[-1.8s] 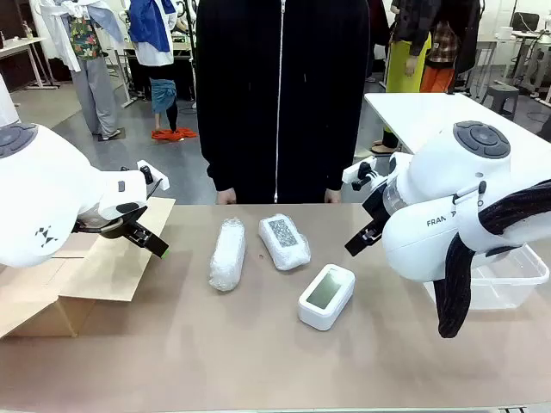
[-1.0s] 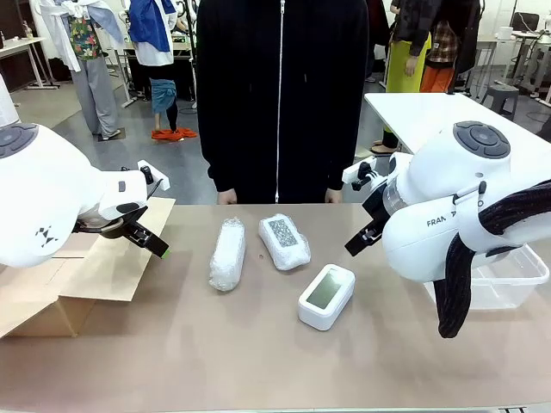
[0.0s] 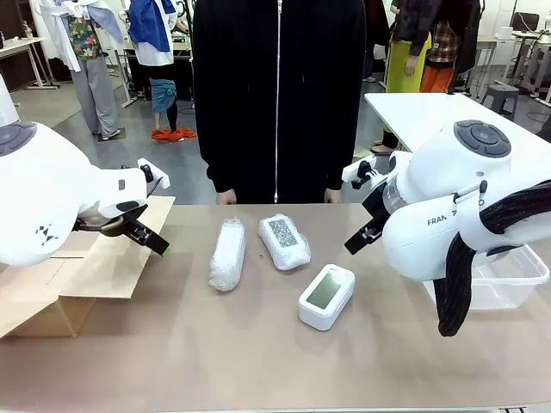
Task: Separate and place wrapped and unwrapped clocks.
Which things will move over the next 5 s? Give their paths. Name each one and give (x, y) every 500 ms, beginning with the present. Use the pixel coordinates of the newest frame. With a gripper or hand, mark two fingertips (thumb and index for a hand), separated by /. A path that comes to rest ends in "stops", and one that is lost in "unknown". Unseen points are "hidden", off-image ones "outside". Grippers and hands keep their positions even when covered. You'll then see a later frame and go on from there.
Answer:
hand on the left: (233, 209)/(227, 218) (233, 209)/(227, 218) (233, 209)/(227, 218) (233, 209)/(227, 218) (236, 204)/(228, 215) (243, 190)/(230, 208) (250, 176)/(232, 200) stops
robot's left gripper: (164, 253)/(136, 234) (146, 216)/(123, 197) (98, 200)/(84, 178) (79, 198)/(65, 177) (75, 194)/(62, 172) (75, 194)/(62, 171) (75, 194)/(62, 171) (75, 194)/(62, 171) (75, 194)/(61, 171) (75, 194)/(61, 171) (117, 189)/(96, 173)
robot's right gripper: (379, 229)/(350, 249) (392, 189)/(369, 213) (440, 163)/(427, 193) (450, 164)/(439, 193) stops

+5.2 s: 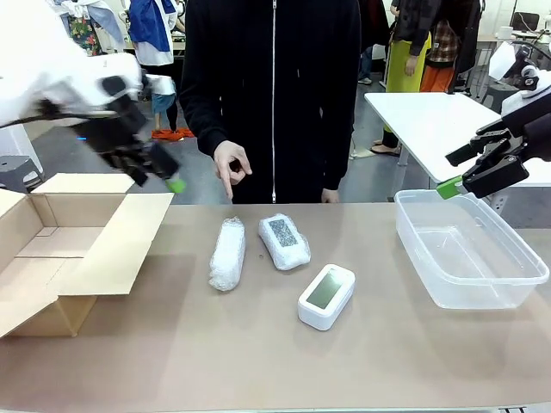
narrow bubble-wrapped white clock: (227, 255) (227, 255) (227, 255) (227, 255) (227, 255) (227, 255) (227, 255) (227, 255) (225, 253) (215, 198) (205, 186)
hand on the left: (251, 173)/(231, 199) (252, 174)/(233, 199) (252, 173)/(234, 199) (253, 174)/(235, 199) (254, 175)/(236, 200) (253, 174)/(235, 200) (254, 175)/(236, 200) (253, 175)/(235, 200) (250, 161)/(234, 182) (237, 193)/(228, 206) (233, 206)/(226, 215)
robot's left gripper: (167, 191)/(136, 181) (219, 189)/(180, 192) (224, 193)/(186, 195) (248, 224)/(208, 228) (247, 235)/(207, 238) (247, 246)/(208, 248) (247, 249)/(214, 251) (241, 251)/(220, 253) (237, 249)/(218, 250) (232, 193)/(208, 196) (221, 180)/(195, 183)

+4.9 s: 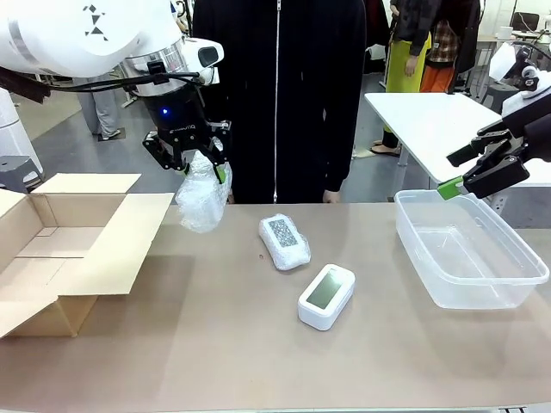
narrow bubble-wrapped white clock: (205, 187) (206, 185) (206, 185) (206, 185) (111, 186) (82, 204) (74, 225) (67, 241) (52, 255) (44, 264) (45, 265)
robot's left gripper: (222, 179)/(195, 182) (222, 178)/(196, 181) (222, 178)/(196, 181) (222, 178)/(196, 181) (140, 171)/(112, 175) (63, 203)/(37, 204) (74, 223)/(51, 222) (88, 229)/(62, 231) (93, 224)/(56, 227) (94, 215)/(51, 218) (60, 175)/(6, 182)

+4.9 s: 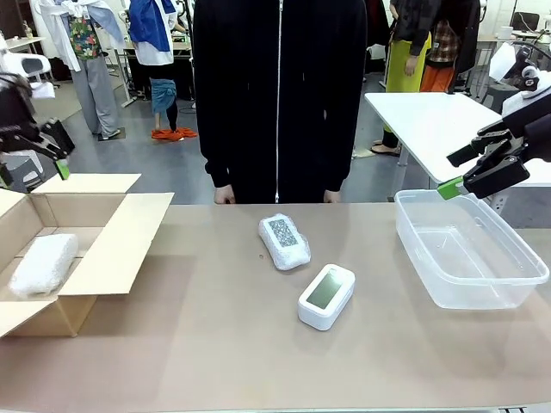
hand on the left: (233, 206)/(226, 215) (233, 206)/(226, 215) (233, 206)/(226, 215) (233, 206)/(226, 215) (233, 206)/(226, 215) (233, 206)/(226, 215) (233, 206)/(226, 215) (233, 206)/(226, 215) (233, 205)/(226, 214) (277, 162)/(268, 181) (276, 162)/(269, 184)
robot's left gripper: (67, 180)/(15, 187) (54, 180)/outside (52, 172)/outside (52, 172)/outside (52, 172)/outside (153, 156)/(109, 156) (201, 184)/(171, 172) (175, 203)/(153, 188) stops

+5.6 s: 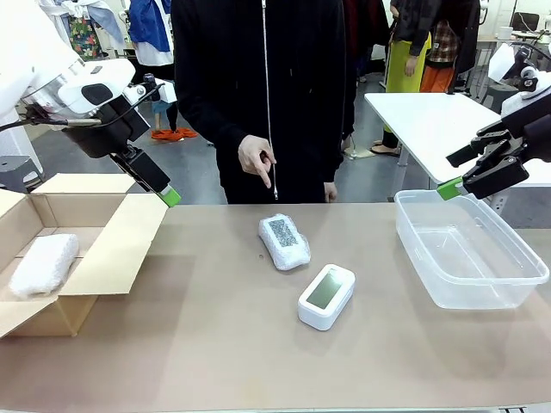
robot's left gripper: (175, 202)/(154, 187) (175, 202)/(154, 187) (196, 187)/(172, 177) (297, 173)/(258, 183) (305, 179)/(265, 187) (306, 186)/(266, 197) (308, 213)/(273, 228) (301, 215)/(268, 230) (301, 225)/(267, 237) (299, 227)/(266, 238) (298, 232)/(266, 243)

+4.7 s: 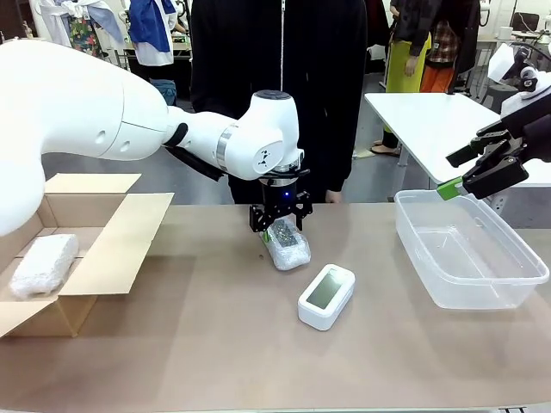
bubble-wrapped clock with grey screen: (284, 243) (284, 243) (284, 243) (284, 224) (284, 200) (269, 202) (257, 204) (257, 204) (252, 202) (205, 197) (93, 208)
hand on the left: (281, 169)/(274, 194) (281, 169)/(274, 194) (281, 169)/(274, 194) (259, 184)/(253, 201) (232, 203)/(227, 210) stops
robot's left gripper: (298, 228)/(266, 239) (297, 233)/(265, 244) (294, 235)/(266, 245) (299, 225)/(269, 235) (300, 192)/(259, 198) (279, 199)/(233, 196) (283, 198)/(237, 197) (283, 198)/(237, 197) (283, 198)/(237, 197) (229, 180)/(182, 187) (104, 207)/(57, 222)

